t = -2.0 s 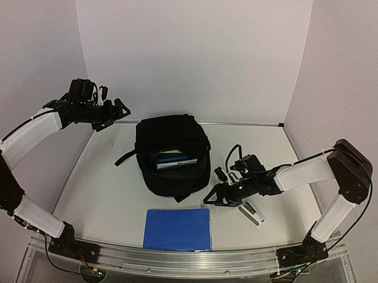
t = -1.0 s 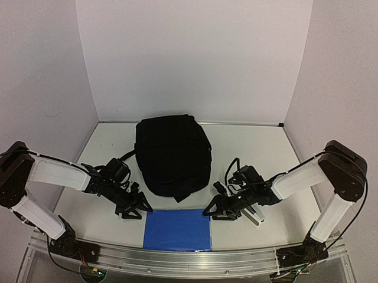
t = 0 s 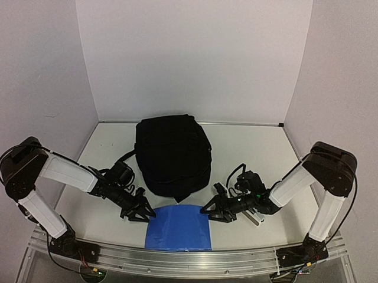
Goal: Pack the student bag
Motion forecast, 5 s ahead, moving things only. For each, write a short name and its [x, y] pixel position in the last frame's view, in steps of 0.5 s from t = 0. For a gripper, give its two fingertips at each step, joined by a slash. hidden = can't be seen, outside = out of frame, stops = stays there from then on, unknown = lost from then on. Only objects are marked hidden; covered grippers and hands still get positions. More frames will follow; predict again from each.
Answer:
blue plastic folder: [178, 228] [182, 225] [183, 224] [183, 227] [182, 228] [184, 228] [183, 228] [182, 228] [182, 225] [182, 212] [181, 199]
robot's left gripper: [149, 221]/[155, 216] [149, 215]/[156, 212] [150, 211]/[157, 209] [154, 209]/[161, 206] [155, 208]/[162, 205] [157, 207]/[163, 204] [159, 205]/[166, 202] [155, 205]/[165, 201] [146, 203]/[160, 198] [141, 179]/[152, 176] [142, 183]/[152, 183]
robot's right gripper: [201, 211]/[207, 217] [202, 206]/[213, 209] [198, 200]/[211, 198] [197, 209]/[203, 208] [196, 210]/[202, 209] [195, 210]/[200, 209] [194, 207]/[196, 207] [193, 208]/[195, 208] [195, 206]/[195, 206] [194, 202]/[194, 202] [196, 178]/[196, 178]

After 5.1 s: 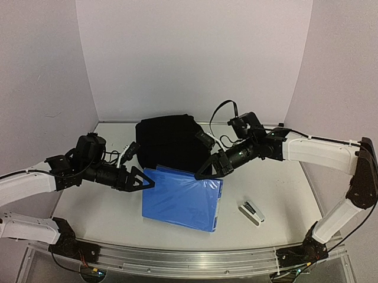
blue plastic folder: [181, 198] [179, 195] [167, 184] [171, 166] [175, 161] [184, 159] [210, 141] [234, 126] [246, 133] [247, 135] [247, 137]
robot's left gripper: [144, 185]/[154, 185] [154, 185]/[156, 185] [154, 177]/[155, 177] [151, 160]/[151, 160] [152, 153]/[152, 153] [155, 153]/[155, 153] [145, 152]/[152, 147] [154, 165]/[170, 170] [165, 175]/[180, 193] [166, 172]/[177, 186] [163, 167]/[177, 182]
robot's right gripper: [196, 178]/[196, 178] [197, 172]/[197, 172] [199, 152]/[206, 155] [210, 152]/[217, 157] [204, 159]/[207, 165] [204, 154]/[204, 157] [211, 145]/[212, 146] [249, 124]/[251, 125] [257, 132]/[259, 133] stops

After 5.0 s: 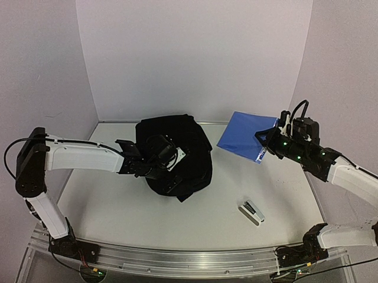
black backpack: [174, 156] [174, 156] [174, 156] [174, 156] [174, 156] [177, 156] [181, 160] stops
blue plastic folder: [247, 137] [247, 137] [247, 137] [247, 138] [239, 153] [223, 170] [218, 163] [214, 154] [204, 152] [189, 151] [182, 150]
robot's left gripper: [164, 168]/[177, 183] [162, 165]/[177, 181] [160, 167]/[174, 183] [168, 170]/[169, 171] [176, 130]/[176, 131] [189, 125]/[189, 125] [195, 125]/[195, 125] [197, 130]/[198, 130] [198, 131]/[198, 131] [196, 132]/[197, 132] [193, 131]/[194, 131]
robot's right gripper: [258, 134]/[259, 136] [257, 135]/[259, 137] [257, 135]/[259, 137] [257, 136]/[259, 137] [257, 145]/[258, 147] [241, 164]/[242, 167] [234, 158]/[235, 161] [232, 151]/[232, 154] [212, 152]/[212, 155] [189, 148]/[190, 151] [198, 142]/[201, 156]

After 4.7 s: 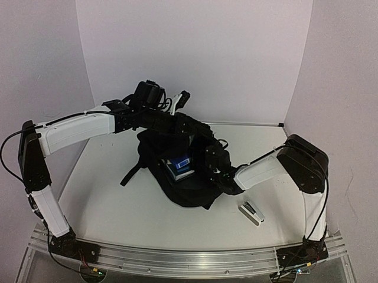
black backpack: [182, 162] [182, 162] [182, 162] [182, 162] [183, 163] [183, 164] [186, 167] stops
robot's left gripper: [196, 132]/[196, 132] [192, 130]/[193, 130] [192, 130]/[192, 130] [191, 133]/[191, 133] [187, 132]/[187, 132] [184, 154]/[184, 154] [192, 188]/[197, 189] [182, 171]/[196, 174] [174, 162]/[189, 162] [170, 157]/[187, 157] [187, 139]/[206, 142]
robot's right gripper: [188, 144]/[189, 152] [201, 145]/[203, 158] [194, 150]/[195, 153] [184, 141]/[188, 149] [193, 138]/[204, 151] [219, 138]/[234, 150] [218, 148]/[228, 153] [218, 151]/[224, 154] [214, 150]/[216, 152] [219, 150]/[219, 150] [224, 155]/[225, 155]

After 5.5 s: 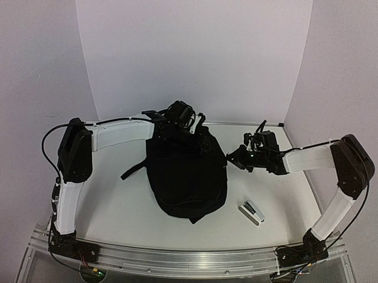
robot's left gripper: [191, 146]/[209, 151] [191, 147]/[209, 152] [191, 147]/[209, 152] [191, 147]/[209, 152] [188, 145]/[207, 148] [190, 144]/[208, 146] [191, 141]/[209, 142] [181, 146]/[198, 146] [188, 178]/[201, 186] [200, 184]/[208, 190] [208, 189]/[208, 189]
robot's right gripper: [228, 157]/[229, 158] [228, 156]/[233, 160] [224, 151]/[228, 154] [225, 153]/[225, 153] [229, 168]/[229, 168] [220, 187]/[220, 187] [204, 199]/[204, 199] [200, 186]/[200, 186] [204, 181]/[204, 181] [204, 181]/[204, 181] [203, 177]/[207, 180]

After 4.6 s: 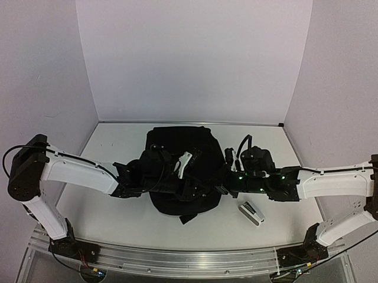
black backpack: [185, 170] [185, 170] [185, 170] [186, 170] [186, 168] [188, 164] [190, 160] stops
robot's left gripper: [202, 185]/[209, 190] [207, 189]/[208, 189] [204, 191]/[204, 191] [203, 192]/[203, 192] [192, 185]/[193, 185] [187, 185]/[187, 185] [190, 176]/[190, 176] [178, 166]/[178, 166] [182, 168]/[182, 168] [178, 165]/[178, 165] [177, 165]/[178, 165]
robot's right gripper: [204, 181]/[204, 181] [202, 175]/[210, 181] [220, 176]/[230, 186] [216, 187]/[219, 189] [221, 178]/[221, 178] [228, 172]/[228, 172] [235, 163]/[235, 163] [240, 159]/[240, 159] [241, 137]/[251, 143] [199, 152]/[211, 146] [186, 175]/[195, 166]

